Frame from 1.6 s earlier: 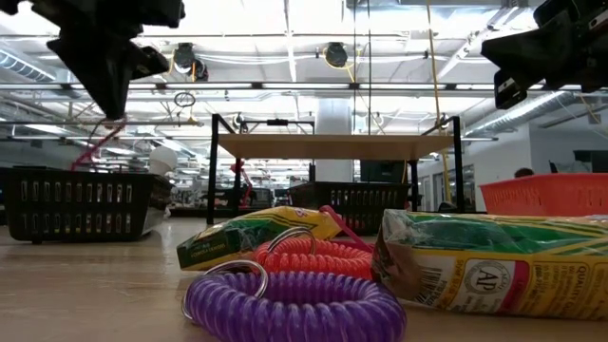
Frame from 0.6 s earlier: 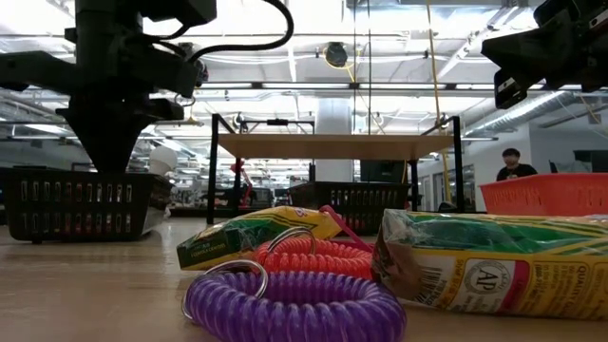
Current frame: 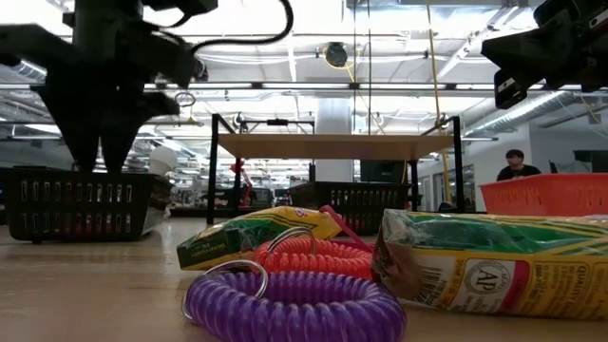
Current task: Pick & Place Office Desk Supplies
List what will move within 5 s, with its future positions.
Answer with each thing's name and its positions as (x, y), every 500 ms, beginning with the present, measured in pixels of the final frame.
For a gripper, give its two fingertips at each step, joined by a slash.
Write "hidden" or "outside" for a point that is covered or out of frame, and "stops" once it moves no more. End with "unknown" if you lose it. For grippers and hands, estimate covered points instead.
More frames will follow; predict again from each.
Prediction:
robot's left gripper: (111, 172)/(85, 170) (177, 27)/(175, 26) (156, 3)/(155, 3) (159, 47)/(159, 47) (157, 91)/(157, 91) (161, 86)/(161, 85) (164, 99)/(163, 97) (164, 98)/(164, 97) (167, 101)/(166, 100) stops
robot's right gripper: (483, 70)/(483, 70) (483, 70)/(482, 70) (482, 71)/(482, 71) (479, 78)/(479, 79) (479, 78)/(479, 79) (477, 70)/(477, 71) (452, 44)/(452, 45) (439, 11)/(439, 12) (464, 106)/(444, 116) (488, 162)/(451, 168) (454, 249)/(428, 237)

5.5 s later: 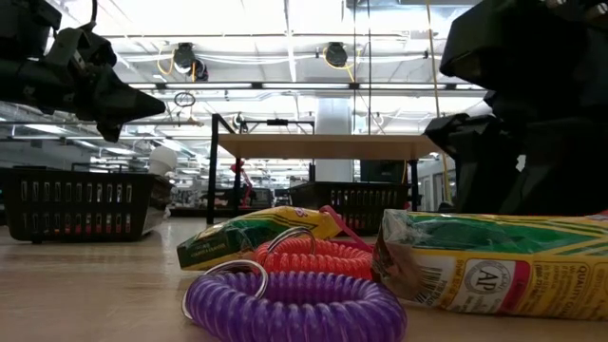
blue coil keychain: hidden hidden (463, 139) hidden (525, 139) (519, 120) (504, 81) (485, 36) (471, 4) (480, 21) (486, 37)
pink shoelace: hidden hidden (508, 185) (523, 28) (514, 142) hidden hidden hidden hidden hidden hidden
robot's left gripper: (166, 108)/(165, 107) (166, 108)/(165, 107) (166, 107)/(166, 105) (168, 89)/(168, 87) (169, 83)/(168, 81) stops
robot's right gripper: (478, 272)/(453, 260) (482, 280)/(468, 276) (460, 145)/(456, 147) outside (510, 113)/(507, 116) (523, 127)/(515, 135) outside outside outside (480, 19)/(479, 20) (492, 27)/(491, 29)

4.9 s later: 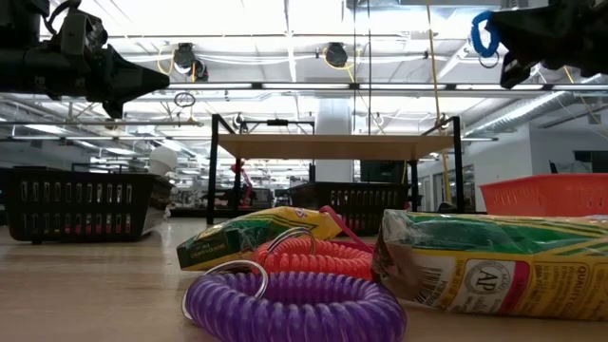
blue coil keychain: (486, 35) (486, 42) (486, 50) (479, 64) (470, 66) (459, 76) (410, 112) (360, 149) (348, 159) (342, 171) hidden
robot's right gripper: (491, 26)/(490, 27) (492, 33)/(491, 34) (488, 53)/(487, 54) (482, 61)/(481, 62) (472, 69)/(471, 70) (457, 64)/(457, 66) (389, 89)/(389, 90) (341, 147)/(341, 148) (338, 159)/(338, 159) (337, 157)/(339, 161) (340, 106)/(341, 118)

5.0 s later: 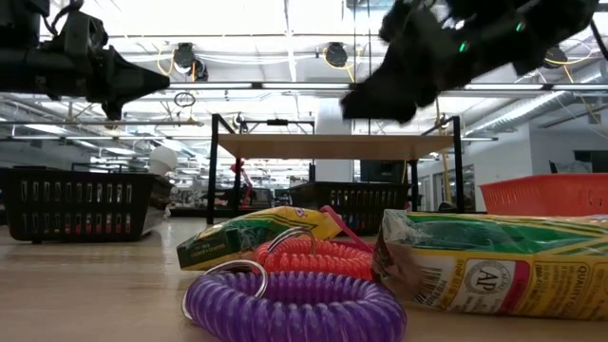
yellow and green crayon box: (258, 237) (258, 237) (258, 237) (258, 237) (258, 237) (258, 237) (258, 237) (258, 237) (263, 237) (272, 234) (278, 231)
orange coil keychain: (315, 261) (315, 261) (315, 261) (315, 261) (315, 261) (315, 261) (315, 261) (315, 261) (314, 262) (292, 261) (254, 259)
robot's left gripper: (170, 82)/(170, 81) (170, 79)/(170, 78) (170, 85)/(170, 83) (169, 85)/(169, 84) (169, 103)/(168, 102) (173, 56)/(173, 55) (207, 42)/(207, 41) (264, 55)/(266, 37) (259, 199)/(297, 165) (218, 259)/(253, 255) (229, 253)/(237, 254)
robot's right gripper: (340, 106)/(341, 118) (413, 4)/(413, 5) outside (494, 10)/(494, 10) (494, 34)/(494, 34) (501, 30)/(501, 30) (501, 31)/(501, 31) (500, 37)/(500, 37) (498, 55)/(498, 55) stops

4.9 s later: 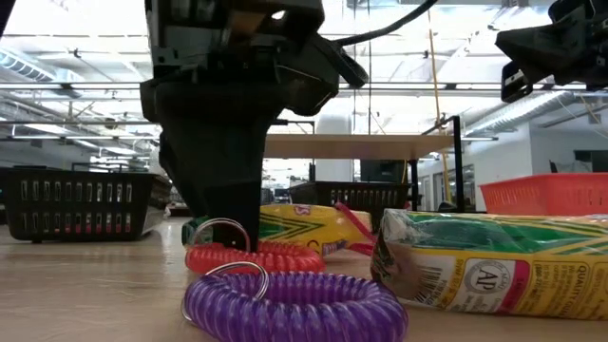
yellow and green crayon box: (277, 231) (278, 231) (277, 231) (275, 229) (281, 225) (219, 201) (157, 176) (143, 151) (202, 126) (237, 111) (235, 83)
pink shoelace: (360, 236) (361, 236) (361, 236) (360, 235) (357, 234) (313, 234) (269, 235) (252, 230) (276, 217) (293, 213) (321, 238)
robot's left gripper: (225, 254)/(235, 256) (249, 213)/(259, 201) (248, 215)/(258, 209) (251, 236)/(258, 240) (254, 240)/(253, 240) (229, 116)/(226, 110) (137, 136)/(129, 127) (107, 146)/(101, 143) (195, 101)/(189, 96) (222, 110)/(215, 118) (220, 98)/(213, 106)

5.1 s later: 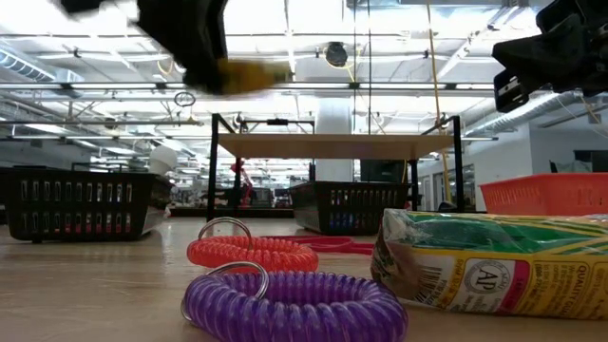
yellow and green crayon box: (235, 76) hidden hidden (258, 4) (277, 8) (293, 9) (299, 8) (301, 8) (305, 3) (325, 0) hidden
robot's left gripper: (218, 78)/(211, 84) outside outside (230, 25)/(225, 14) (266, 37)/(264, 27) (276, 36)/(274, 25) (285, 34)/(283, 23) (285, 34)/(283, 22) (288, 27)/(285, 15) (278, 17)/outside outside
robot's right gripper: (494, 66)/(494, 66) (487, 37)/(487, 37) (437, 27)/(435, 28) (406, 12)/outside (373, 13)/outside (325, 4)/outside (311, 18)/outside (310, 12)/(309, 6) (312, 11)/(311, 8) outside outside

